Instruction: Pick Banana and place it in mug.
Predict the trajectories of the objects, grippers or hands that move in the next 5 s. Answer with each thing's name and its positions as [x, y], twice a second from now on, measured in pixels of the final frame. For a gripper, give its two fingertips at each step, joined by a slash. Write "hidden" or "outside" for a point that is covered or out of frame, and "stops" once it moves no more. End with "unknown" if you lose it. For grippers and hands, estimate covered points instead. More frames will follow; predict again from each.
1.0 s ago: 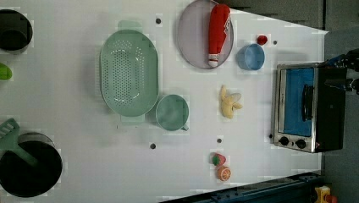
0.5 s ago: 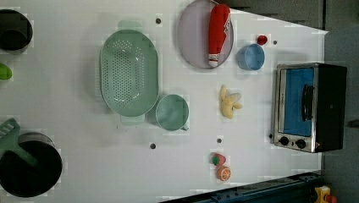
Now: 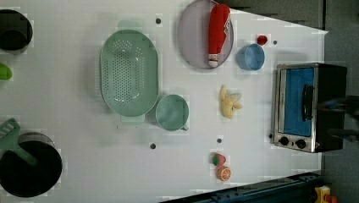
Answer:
plush peeled banana: [229, 103] [229, 103] [229, 102] [228, 100] [227, 99] [246, 99] [275, 100] [303, 101] [297, 104] [231, 111] [192, 112]
black robot gripper: [315, 106]/[328, 132] [265, 107]/[281, 125] [238, 107]/[253, 120] [229, 107]/[241, 116] [220, 106]/[228, 111] [236, 107]/[243, 111] [263, 110]/[270, 113] [291, 112]/[297, 114] [282, 116]/[288, 119] [218, 122]/[226, 125] [178, 122]/[187, 126]

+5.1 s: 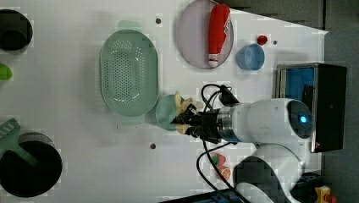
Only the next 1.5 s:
plush peeled banana: [185, 112] [185, 109] [168, 111] [168, 111]
black robot gripper: [171, 122]/[181, 126] [172, 117]/[182, 122] [172, 105]/[189, 125] [193, 105]/[211, 127]

